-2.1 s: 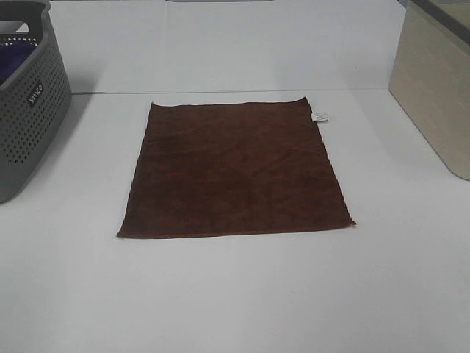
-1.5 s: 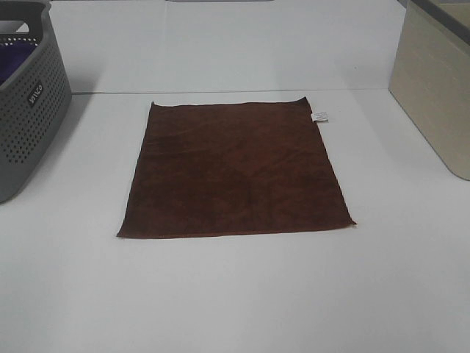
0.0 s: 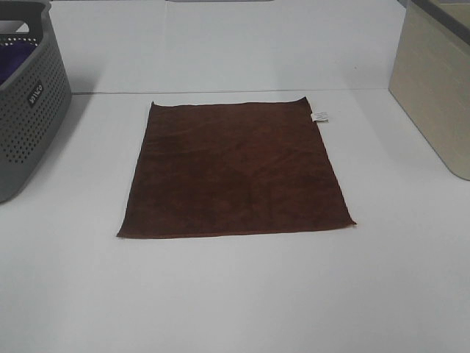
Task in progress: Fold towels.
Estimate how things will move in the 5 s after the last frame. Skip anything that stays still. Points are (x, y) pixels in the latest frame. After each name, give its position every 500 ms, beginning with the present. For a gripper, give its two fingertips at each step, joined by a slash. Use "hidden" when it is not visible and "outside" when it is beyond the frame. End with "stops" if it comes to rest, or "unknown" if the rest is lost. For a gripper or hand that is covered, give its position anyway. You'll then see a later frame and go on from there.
left gripper: outside outside outside outside outside outside outside outside (65, 157)/(22, 185) (120, 164)/(88, 193) (145, 193)/(113, 220)
right gripper: outside outside outside outside outside outside outside outside (405, 124)/(463, 138) (353, 147)/(397, 164) (353, 166)/(389, 185)

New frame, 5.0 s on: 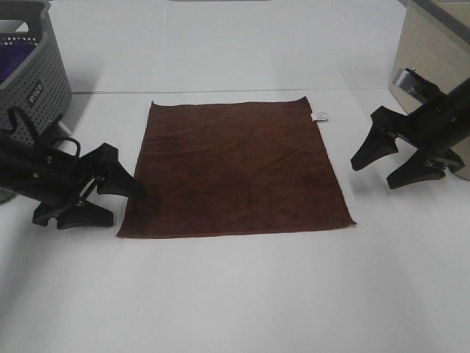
brown towel: (234, 171) (236, 170) (237, 168) (236, 168) (230, 195) (230, 178) (230, 169) (229, 162) stops
left gripper: (145, 193)/(113, 220) (162, 202)/(140, 218) (174, 210)/(161, 217) (153, 215)/(146, 222) (133, 251)/(127, 258) (137, 200)/(130, 207) (142, 172)/(136, 178) (149, 151)/(143, 156) (157, 136)/(141, 144) (164, 137)/(132, 148) (168, 145)/(135, 156)
right gripper: (353, 166)/(389, 185) (332, 182)/(359, 195) (316, 197)/(333, 204) (325, 199)/(332, 204) (334, 227)/(340, 231) (330, 173)/(335, 177) (321, 149)/(327, 153) (312, 133)/(318, 137) (302, 120)/(317, 129) (297, 116)/(327, 133) (305, 119)/(338, 134)

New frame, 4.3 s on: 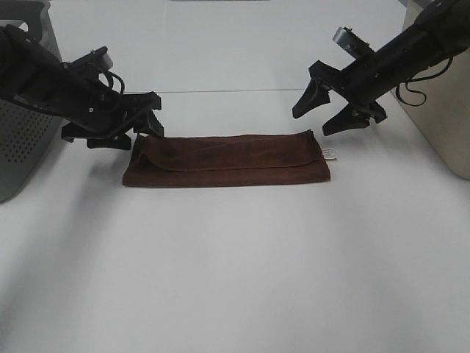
brown towel: (228, 161) (228, 161) (228, 161) (231, 162) (187, 158) (207, 157) (215, 162) (217, 161) (217, 161) (219, 161) (221, 161)
left gripper: (163, 135)/(131, 146) (166, 142)/(134, 153) (170, 150)/(137, 161) (160, 162)/(153, 166) (115, 134)/(109, 138) (193, 123)/(188, 125) (254, 124)/(226, 138) (232, 91)/(196, 106) (169, 74)/(134, 89) (166, 74)/(131, 89) (160, 65)/(123, 77)
right gripper: (294, 115)/(324, 132) (302, 118)/(335, 134) (311, 121)/(345, 135) (314, 123)/(350, 136) (314, 123)/(350, 136) (314, 123)/(349, 137) (307, 118)/(341, 135) (260, 104)/(290, 127) (187, 107)/(216, 134) (223, 123)/(248, 148) (243, 117)/(270, 137)

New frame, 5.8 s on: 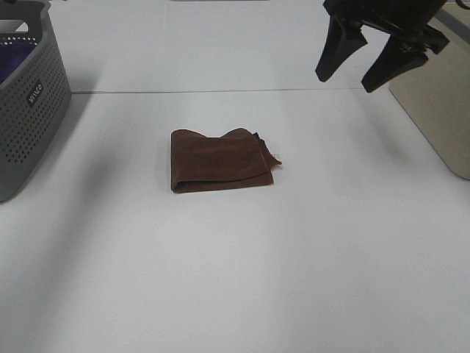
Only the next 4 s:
right gripper: (320, 78)/(366, 89) (397, 155)/(457, 157) outside outside outside outside outside outside outside

